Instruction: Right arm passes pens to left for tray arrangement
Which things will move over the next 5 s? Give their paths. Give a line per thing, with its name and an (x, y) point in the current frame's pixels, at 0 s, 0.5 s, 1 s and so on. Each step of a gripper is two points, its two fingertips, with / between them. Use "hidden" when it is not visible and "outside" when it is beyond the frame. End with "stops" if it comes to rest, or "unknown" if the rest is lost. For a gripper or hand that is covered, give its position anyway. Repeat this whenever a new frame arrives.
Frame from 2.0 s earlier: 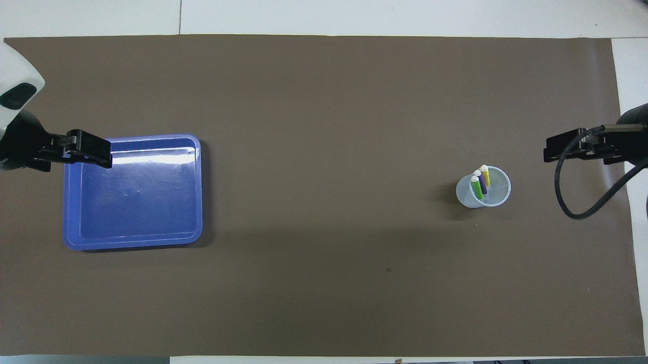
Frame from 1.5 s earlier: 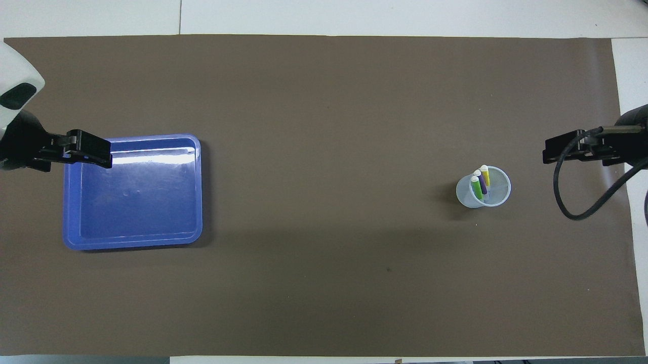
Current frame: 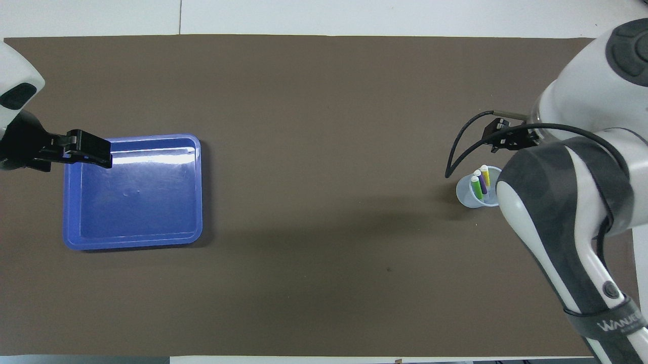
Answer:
green pen: (478, 190) hidden hidden hidden hidden hidden hidden hidden hidden (442, 167) (350, 143)
robot's left gripper: (105, 160)/(47, 164) (105, 160)/(47, 164) (105, 160)/(47, 164) (97, 159)/(39, 164) (92, 158)/(34, 164) (93, 159)/(35, 165) (95, 163)/(38, 168) (96, 166)/(39, 172) (103, 167)/(48, 173) (112, 165)/(58, 176) (146, 141)/(109, 181)
robot's right gripper: (546, 160)/(494, 147) (515, 168)/(473, 149) (490, 181)/(455, 167) (491, 189)/(461, 180) (482, 187)/(467, 182) (480, 184)/(465, 179) (477, 182)/(470, 179) (487, 172)/(480, 169) (493, 170)/(485, 165) (445, 160)/(440, 153) (371, 139)/(370, 129)

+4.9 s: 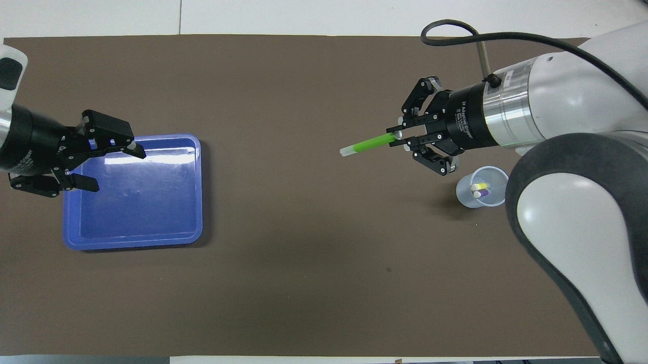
green pen: (371, 143) (299, 143) (263, 148) (253, 153) (252, 155) (252, 155) (252, 153) (253, 151) (252, 146) (242, 139) (211, 136)
robot's left gripper: (137, 153)/(93, 183) (172, 111)/(156, 168) (210, 107)/(214, 166) (227, 116)/(239, 169) (230, 119)/(242, 169) (236, 123)/(247, 168) (242, 134)/(248, 158) (245, 143)/(248, 155) (244, 141)/(246, 152) (238, 136)/(240, 146) (206, 128)/(207, 139)
robot's right gripper: (395, 141)/(392, 132) (316, 141)/(315, 131) (286, 148)/(286, 137) (276, 155)/(276, 144) (276, 155)/(276, 144) (275, 155)/(276, 145) (276, 153)/(276, 143) (276, 149)/(276, 138) (280, 160)/(280, 131) (334, 188)/(319, 133) (435, 199)/(395, 165)

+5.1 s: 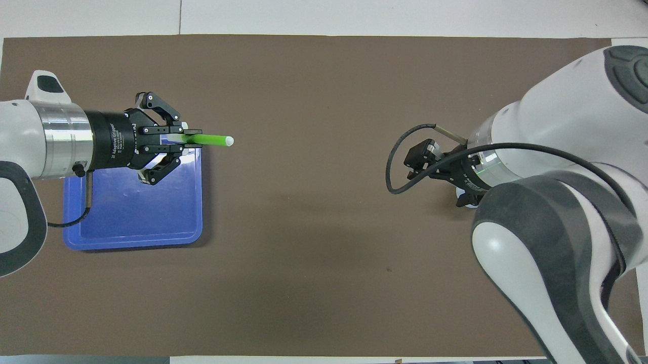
green pen: (200, 140) (185, 150) (157, 176) (159, 166) (161, 167) (156, 170) (156, 180) (162, 191) (156, 192) (141, 192) (136, 192)
purple pen: hidden hidden (481, 193) hidden hidden hidden hidden hidden hidden (457, 169) (385, 152)
robot's left gripper: (196, 131)/(196, 141) (168, 151)/(163, 158) (156, 162)/(149, 165) (160, 153)/(153, 154) (164, 153)/(158, 154) (158, 157)/(150, 158) (162, 174)/(155, 175) (164, 181)/(157, 181) (174, 180)/(144, 183) (174, 175)/(137, 179) (164, 150)/(125, 163)
robot's right gripper: (456, 199)/(412, 174) (520, 197)/(471, 197) (517, 194)/(473, 202) (503, 195)/(469, 202) (495, 194)/(471, 200) (490, 191)/(470, 196) (485, 192)/(477, 194) (487, 192)/(479, 194) (510, 183)/(500, 185) (484, 169)/(475, 167) (409, 154)/(404, 146)

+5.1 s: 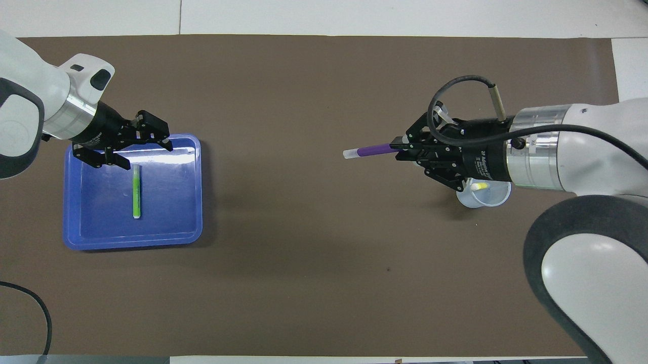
purple pen: (376, 150) (317, 160) (280, 165) (252, 165) (248, 168) (248, 168) (247, 170) (246, 168) (239, 161) (206, 148) (141, 170)
robot's left gripper: (166, 147)/(127, 163) (183, 123)/(158, 170) (209, 120)/(205, 179) (249, 142)/(253, 198) (246, 146)/(250, 195) (246, 156)/(249, 182) (245, 156)/(247, 180) (242, 163)/(243, 173) (237, 157)/(239, 167) (193, 138)/(193, 148) (142, 157)/(138, 165)
robot's right gripper: (400, 153)/(396, 144) (327, 163)/(324, 152) (285, 165)/(283, 154) (272, 168)/(270, 156) (269, 171)/(267, 159) (268, 172)/(266, 160) (267, 173)/(266, 161) (266, 171)/(264, 159) (285, 183)/(276, 148) (369, 206)/(338, 170) (457, 208)/(415, 202)

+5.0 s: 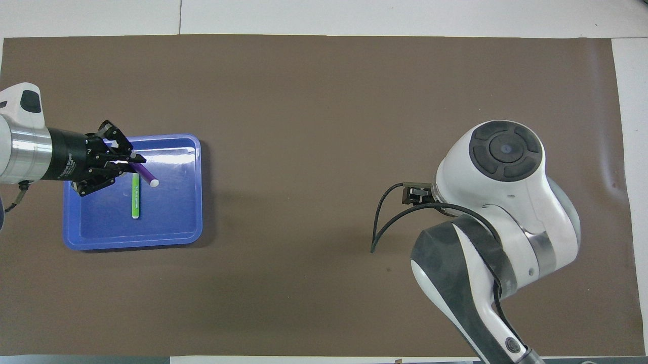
purple pen: (142, 170) (114, 187) (108, 180) (101, 178) (103, 187) stops
yellow pen: hidden hidden hidden hidden hidden hidden hidden (412, 174) (335, 165) (295, 164) (254, 160)
robot's left gripper: (143, 157)/(139, 164) (115, 176)/(108, 179) (106, 173)/(99, 174) (104, 176)/(98, 177) (108, 185)/(101, 186) (112, 187)/(98, 189) (120, 185)/(84, 190) (108, 179)/(70, 185) (106, 159)/(66, 174) (133, 136)/(104, 178) (160, 124)/(154, 182)
robot's right gripper: (456, 208)/(413, 201) (486, 193)/(446, 202) (497, 187)/(461, 196) (487, 185)/(464, 191) (481, 185)/(470, 188) (490, 181)/(482, 183) (510, 173)/(500, 175) (426, 173)/(417, 170) (363, 167)/(357, 160) (320, 164)/(316, 154) (285, 162)/(282, 151)

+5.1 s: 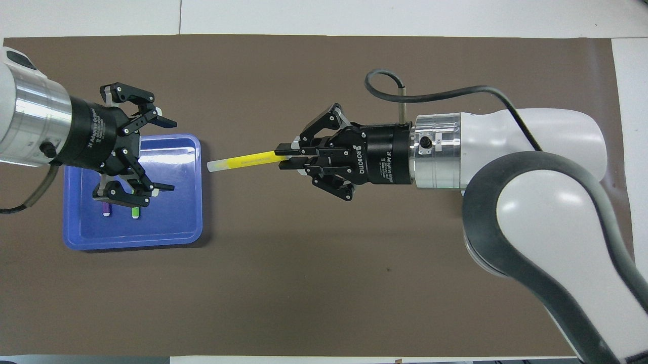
yellow pen: (249, 160) (243, 162) (236, 165) (233, 165) (232, 163) (232, 163) (231, 163) (225, 161) (209, 157) (154, 162) (137, 179)
robot's left gripper: (167, 126)/(163, 183) (217, 139)/(230, 199) (227, 135)/(244, 189) (224, 133)/(241, 187) (234, 152)/(240, 171) (230, 157)/(234, 170) (230, 158)/(233, 170) (225, 156)/(228, 166) (198, 145)/(199, 156) (157, 153)/(153, 162) (133, 175)/(126, 180)
robot's right gripper: (282, 162)/(279, 152) (270, 165)/(267, 155) (262, 168)/(258, 158) (258, 169)/(255, 159) (255, 169)/(252, 159) (256, 167)/(253, 157) (256, 167)/(253, 157) (277, 181)/(260, 148) (341, 179)/(308, 148) (441, 163)/(402, 147) (545, 139)/(502, 133)

